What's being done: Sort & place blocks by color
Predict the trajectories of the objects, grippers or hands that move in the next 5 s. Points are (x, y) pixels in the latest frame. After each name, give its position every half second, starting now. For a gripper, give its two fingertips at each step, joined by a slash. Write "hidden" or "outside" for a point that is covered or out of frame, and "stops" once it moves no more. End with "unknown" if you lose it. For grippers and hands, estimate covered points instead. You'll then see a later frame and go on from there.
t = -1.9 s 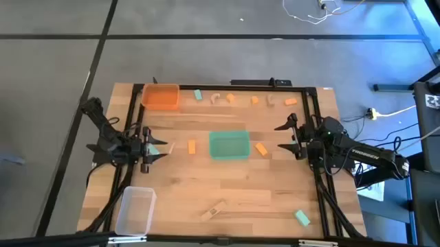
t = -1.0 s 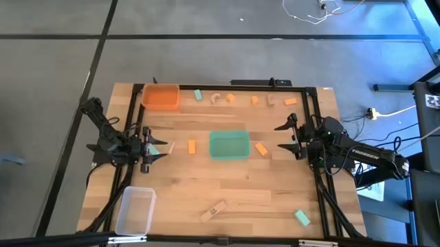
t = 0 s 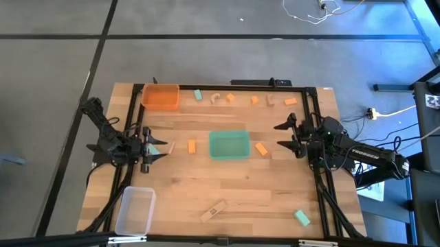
robot's left gripper: (167, 144)/(167, 154) (167, 144)/(167, 154) (167, 144)/(167, 154) (167, 141)/(167, 151) (163, 131)/(164, 141) (159, 123)/(162, 133) (157, 116)/(162, 126) (162, 114)/(165, 126) (165, 126)/(166, 136) stops
robot's right gripper: (277, 142)/(274, 128) (278, 141)/(273, 129) (277, 136)/(274, 125) (279, 124)/(279, 114) (274, 129)/(280, 124) (262, 138)/(271, 133) (260, 150)/(270, 143) (260, 153)/(269, 145) (258, 152)/(268, 145) (259, 156)/(268, 148) (262, 152)/(266, 149)

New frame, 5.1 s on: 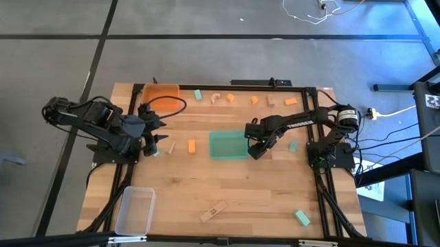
orange rectangular block: (263, 148) hidden hidden hidden (232, 150) stops
robot's left gripper: (167, 126)/(168, 136) (167, 126)/(168, 136) (167, 126)/(168, 136) (167, 126)/(168, 136) (167, 126)/(168, 136) (168, 125)/(170, 136) (168, 119)/(170, 129) (169, 116)/(171, 126) stops
robot's right gripper: (262, 152)/(265, 149) (261, 146)/(265, 142) (237, 142)/(239, 137) (236, 148)/(238, 144) (235, 150)/(238, 142) (248, 135)/(253, 128) (261, 115)/(269, 110) (266, 100)/(274, 97) (267, 102)/(274, 98) (266, 106)/(272, 103) (268, 105)/(271, 103)

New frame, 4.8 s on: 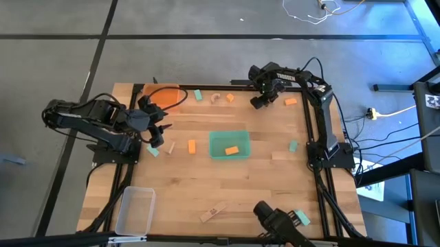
notched wooden block: (270, 100) hidden hidden hidden hidden (211, 107) (211, 106) (209, 106) (191, 93) hidden hidden
robot's left gripper: (169, 115)/(172, 125) (170, 115)/(173, 125) (176, 108)/(178, 119) (192, 108)/(192, 118) (201, 98)/(200, 109) (214, 103)/(212, 113) (216, 104)/(215, 110) (213, 105)/(213, 110) (190, 90)/(192, 96) (161, 87)/(165, 90) (164, 94)/(168, 97)
robot's right gripper: (267, 105)/(270, 104) (265, 99)/(268, 97) (237, 102)/(237, 98) (225, 109)/(224, 104) (220, 115)/(218, 111) (218, 116)/(215, 111) (219, 113)/(217, 108) (219, 113)/(216, 106) (232, 103)/(231, 94) (238, 104)/(239, 95) (237, 104)/(238, 96)

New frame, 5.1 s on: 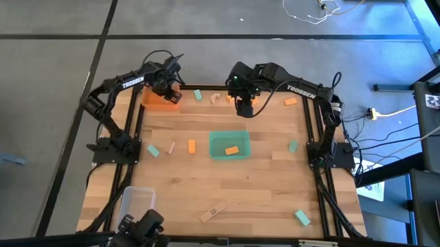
robot's left gripper: (164, 95)/(168, 98) (164, 90)/(171, 95) (167, 87)/(174, 92) (169, 89)/(176, 94) (169, 89)/(176, 94) (169, 89)/(176, 94) (169, 89)/(176, 94) (169, 89)/(176, 94) (170, 88)/(176, 95) (170, 88)/(175, 95) (167, 91)/(173, 98)
robot's right gripper: (237, 104)/(238, 96) (239, 105)/(241, 97) (252, 97)/(258, 92) (250, 97)/(256, 94) (251, 98)/(257, 94) (251, 100)/(257, 97) (251, 103)/(255, 100) (249, 104)/(252, 101) (243, 124)/(245, 120) (235, 144)/(235, 140) (239, 150)/(239, 143)

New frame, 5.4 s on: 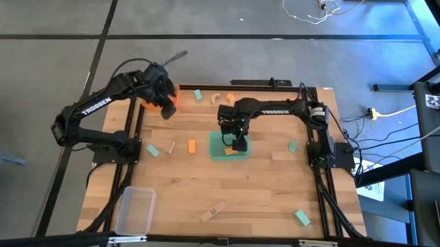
orange rectangular block: (192, 147) hidden hidden hidden hidden hidden hidden (222, 134) (223, 146) (220, 148) (218, 149)
robot's left gripper: (172, 103)/(176, 110) (187, 125)/(183, 134) (192, 138)/(186, 145) (196, 147)/(188, 151) (192, 147)/(184, 151) (192, 146)/(188, 150) (201, 129)/(199, 134) (222, 132)/(222, 137) (228, 143)/(227, 148) (227, 139)/(226, 147) (185, 125)/(192, 130)
robot's right gripper: (236, 148)/(236, 139) (229, 123)/(229, 112) (243, 107)/(242, 96) (247, 106)/(246, 94) (247, 107)/(246, 94) (247, 105)/(246, 93) (251, 97)/(251, 85) (258, 85)/(262, 74) stops

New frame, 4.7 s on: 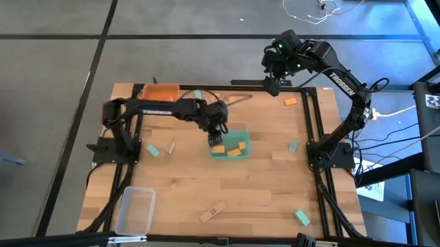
small wooden block: (170, 148) (170, 148) (170, 148) hidden hidden hidden hidden hidden (164, 97) hidden hidden
robot's left gripper: (217, 128)/(219, 136) (172, 130)/(180, 135) (167, 143)/(174, 147) (166, 145)/(174, 149) (164, 147)/(169, 149) (173, 124)/(177, 126) (161, 93)/(166, 94) (156, 93)/(163, 95) (164, 90)/(171, 92) (173, 93)/(180, 97) (177, 98)/(183, 102)
robot's right gripper: (260, 83)/(264, 72) (259, 86)/(261, 75) (257, 90)/(258, 78) (257, 95)/(256, 84) (257, 95)/(256, 84) (257, 95)/(256, 84) (257, 95)/(256, 84) (257, 95)/(256, 84) (257, 95)/(257, 84) (269, 103)/(278, 98) (285, 133)/(296, 129)

